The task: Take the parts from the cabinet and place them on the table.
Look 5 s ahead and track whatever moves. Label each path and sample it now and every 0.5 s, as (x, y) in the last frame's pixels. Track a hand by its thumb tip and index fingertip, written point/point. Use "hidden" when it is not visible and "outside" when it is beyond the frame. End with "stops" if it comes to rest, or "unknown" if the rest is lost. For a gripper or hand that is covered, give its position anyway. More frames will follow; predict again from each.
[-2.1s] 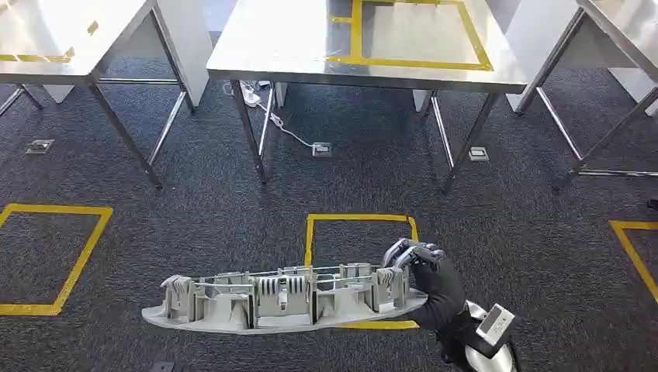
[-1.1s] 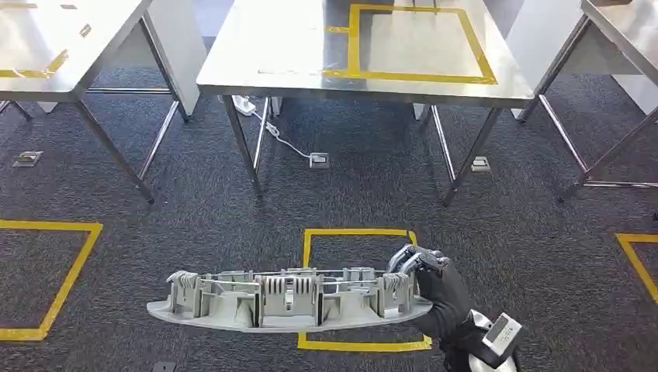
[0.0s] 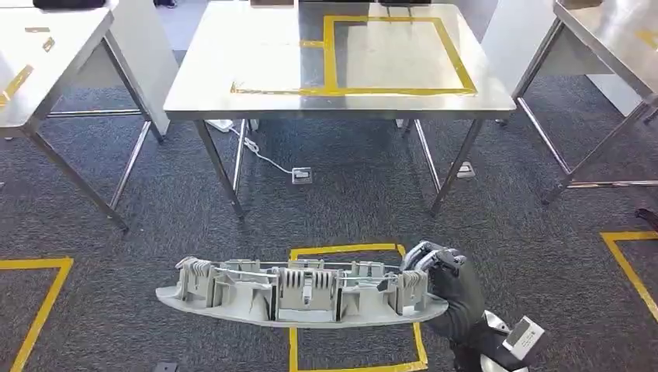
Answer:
silver wheel hubcap: (301, 294) (295, 300) (294, 303) (293, 300) (294, 302) (293, 298) (310, 268) (311, 282) (310, 292) (314, 283) (316, 284)
right robot hand: (408, 309)/(401, 270) (404, 312)/(396, 274) (402, 314)/(395, 275) (400, 311)/(393, 273) (401, 313)/(393, 275) (399, 309)/(392, 272) (421, 290)/(412, 249) (435, 288)/(422, 245) (435, 293)/(420, 249) (431, 297)/(418, 253) (430, 302)/(418, 258)

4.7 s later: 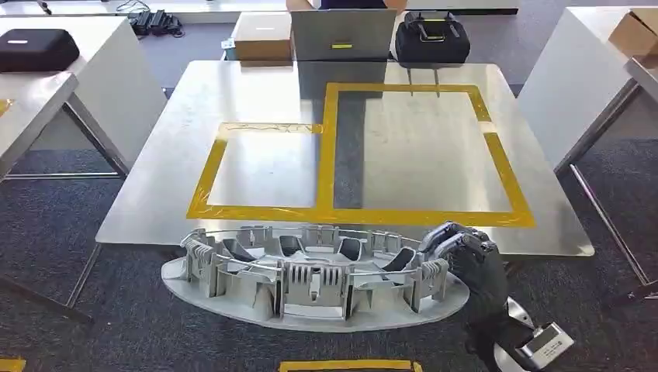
silver wheel hubcap: (316, 280) (316, 287) (316, 294) (328, 281) (349, 253) (380, 229) (413, 205) (447, 181) (438, 174) stops
right robot hand: (430, 298)/(417, 255) (431, 304)/(419, 261) (431, 310)/(420, 267) (429, 305)/(421, 263) (425, 293)/(422, 252) (431, 270)/(434, 229) (441, 244)/(448, 203) (450, 218)/(462, 178) (388, 222)/(410, 164) (366, 239)/(395, 163) (371, 264)/(401, 173)

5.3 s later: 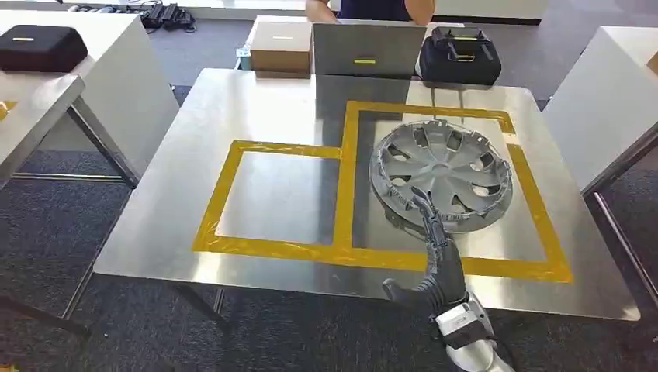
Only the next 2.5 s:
silver wheel hubcap: (441, 176) (418, 160) (419, 139) (421, 122) (415, 107) (414, 85)
right robot hand: (386, 284)/(412, 187) (428, 291)/(412, 189) (434, 294)/(411, 193) (439, 292)/(418, 193) (437, 290)/(415, 196) (440, 322)/(421, 259)

